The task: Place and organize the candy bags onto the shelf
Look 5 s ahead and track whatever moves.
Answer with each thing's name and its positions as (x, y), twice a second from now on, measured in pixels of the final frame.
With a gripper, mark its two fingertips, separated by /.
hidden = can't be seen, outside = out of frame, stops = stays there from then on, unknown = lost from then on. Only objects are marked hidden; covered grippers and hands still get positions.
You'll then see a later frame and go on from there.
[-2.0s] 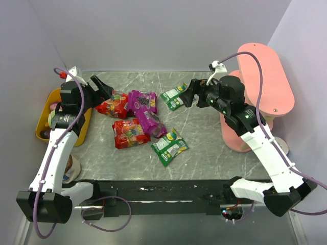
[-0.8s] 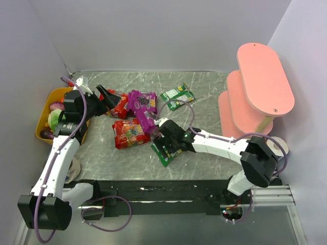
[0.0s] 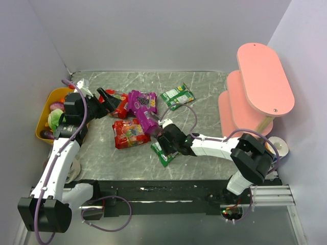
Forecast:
green candy bag: (170, 147) (170, 147) (170, 147) (170, 147) (170, 147) (170, 146) (174, 120) (200, 68) (254, 35) (267, 40) (263, 51)
robot's left gripper: (107, 107)/(120, 100) (105, 108)/(119, 102) (105, 109)/(119, 103) (105, 110)/(119, 104) (103, 112)/(117, 106) (102, 113)/(117, 107) (102, 113)/(117, 107) (105, 113)/(119, 107) (108, 111)/(121, 105) (109, 111)/(123, 104) (111, 110)/(124, 103)
robot's right gripper: (164, 150)/(174, 144) (162, 150)/(174, 142) (164, 151)/(173, 146) (158, 160)/(170, 150) (156, 152)/(164, 146) (165, 147)/(165, 147) (170, 116)/(170, 116) (196, 63)/(196, 63) (249, 29)/(249, 29) (260, 36)/(260, 36) (259, 46)/(259, 46)

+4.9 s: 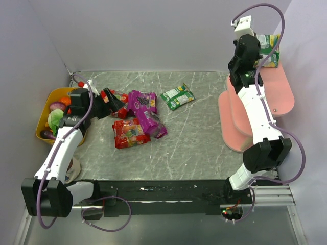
green candy bag: (263, 51) (262, 55) (261, 56) (260, 57) (261, 57) stops
robot's right gripper: (259, 45)/(259, 45) (245, 50)/(261, 47) (240, 41)/(255, 42) (254, 42)/(262, 46) (248, 51)/(255, 56) (251, 48)/(257, 55) (250, 47)/(258, 53) (216, 41)/(237, 45) (170, 79)/(187, 71) (173, 99)/(187, 92) (170, 112)/(180, 105)

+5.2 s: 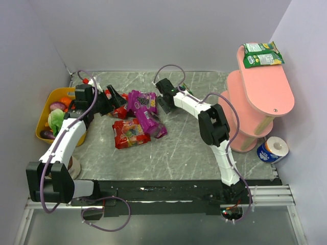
green candy bag: (178, 97) (178, 97) (178, 97) (177, 96) (178, 97) (180, 106) (184, 124) (184, 144) stops
robot's left gripper: (115, 108)/(127, 101) (115, 108)/(127, 101) (115, 107)/(128, 101) (115, 107)/(128, 100) (115, 107)/(128, 100) (116, 107)/(128, 100) (121, 113)/(133, 107) (121, 116)/(133, 109) (120, 107)/(132, 99) (121, 104)/(134, 97) (122, 104)/(135, 97)
robot's right gripper: (170, 110)/(179, 104) (170, 107)/(177, 103) (173, 111)/(180, 109) (170, 110)/(178, 109) (171, 108)/(172, 108) (176, 116)/(176, 116) (180, 135)/(180, 135) (185, 153)/(189, 153) (175, 149)/(188, 144) (175, 151)/(184, 141) (175, 148)/(180, 142)

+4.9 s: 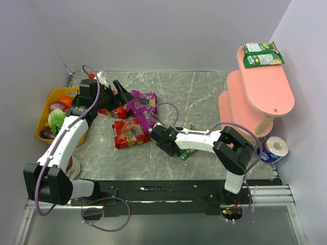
green candy bag: (185, 142) (186, 142) (179, 128) (206, 82) (278, 57) (280, 74) (275, 84) (271, 83) stops
robot's left gripper: (122, 104)/(134, 97) (123, 101)/(135, 94) (123, 100)/(136, 93) (124, 100)/(136, 93) (125, 99)/(137, 92) stops
robot's right gripper: (174, 150)/(181, 141) (180, 144)/(180, 144) (176, 126)/(176, 126) (198, 79)/(198, 79) (272, 55)/(272, 55) (276, 77)/(276, 77) (267, 81)/(268, 81) (248, 74)/(268, 72) (248, 72)/(265, 76) (265, 81)/(272, 86) (265, 80)/(272, 86)

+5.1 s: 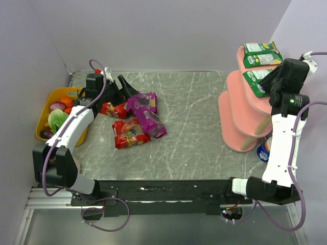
purple candy bag: (151, 122) (151, 122) (151, 122) (151, 122) (151, 122) (151, 122) (151, 122) (151, 122) (153, 122) (181, 108) (221, 97)
robot's left gripper: (127, 100)/(139, 93) (127, 100)/(139, 93) (127, 100)/(138, 93) (126, 102)/(137, 95) (120, 103)/(133, 96) (104, 97)/(119, 89) (95, 97)/(110, 89) (97, 99)/(111, 90) (99, 99)/(114, 91) (102, 99)/(117, 91) (105, 97)/(119, 90)
robot's right gripper: (265, 80)/(272, 86) (268, 81)/(273, 87) (270, 72)/(281, 83) (205, 80)/(226, 81) (161, 105)/(180, 98) (148, 118)/(164, 108) (139, 123)/(154, 114) (142, 126)/(153, 119) (150, 120)/(154, 118) (171, 102)/(177, 100) (217, 95)/(224, 94)

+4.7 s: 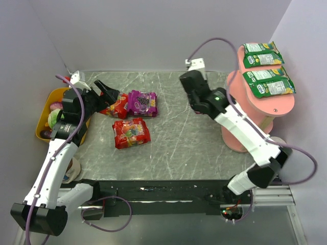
purple candy bag: (200, 99) (236, 97) (246, 104) (252, 110) (252, 111) (252, 111) (252, 111) (253, 112) stops
robot's right gripper: (195, 93)/(202, 92) (230, 98)/(237, 96) (245, 102)/(250, 100) (248, 109)/(255, 106) (242, 113)/(256, 108) (234, 115)/(251, 111) (231, 109)/(244, 107) (239, 109)/(247, 109) (237, 111)/(249, 110) (217, 102)/(236, 100) (175, 103)/(192, 99)

